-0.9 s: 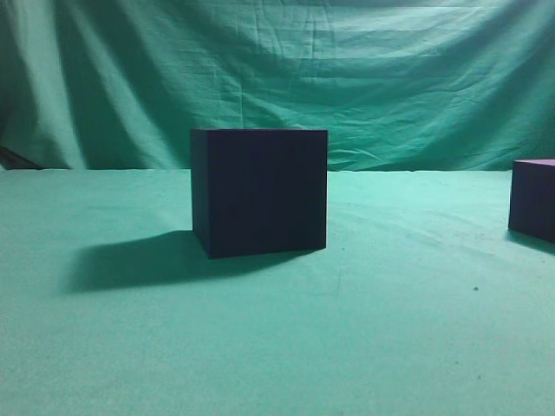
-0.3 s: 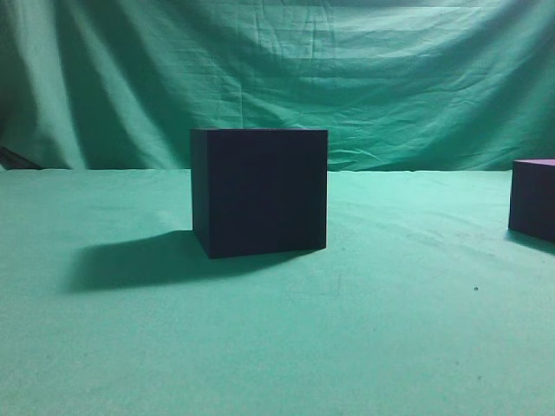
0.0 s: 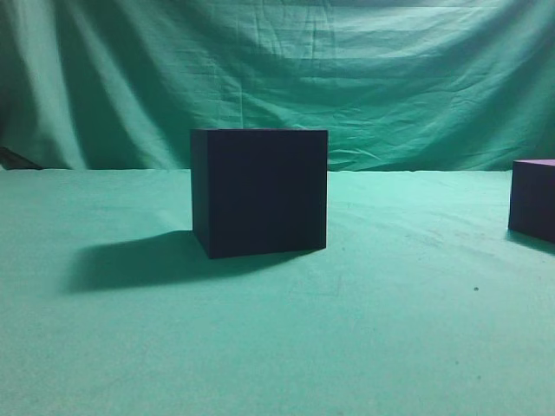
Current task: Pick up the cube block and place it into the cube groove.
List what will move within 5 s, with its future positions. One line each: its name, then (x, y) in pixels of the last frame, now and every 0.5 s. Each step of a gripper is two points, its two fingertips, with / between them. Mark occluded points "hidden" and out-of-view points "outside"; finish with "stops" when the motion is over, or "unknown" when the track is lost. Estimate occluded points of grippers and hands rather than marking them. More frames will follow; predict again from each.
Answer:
purple cube block: (546, 200) (546, 200) (546, 200) (546, 200) (546, 200) (546, 200) (544, 193) (457, 115) (311, 43) (258, 81) (270, 102)
dark box with cube groove: (258, 191) (258, 191) (258, 191) (258, 191) (258, 191) (258, 191) (258, 191) (258, 191) (258, 191) (258, 191) (270, 191)
robot gripper: outside outside outside outside outside (535, 139)/(553, 141) (525, 180)/(553, 180) (435, 106)/(487, 107) (270, 30)/(361, 37) (215, 65)/(306, 70) (227, 87)/(313, 88)

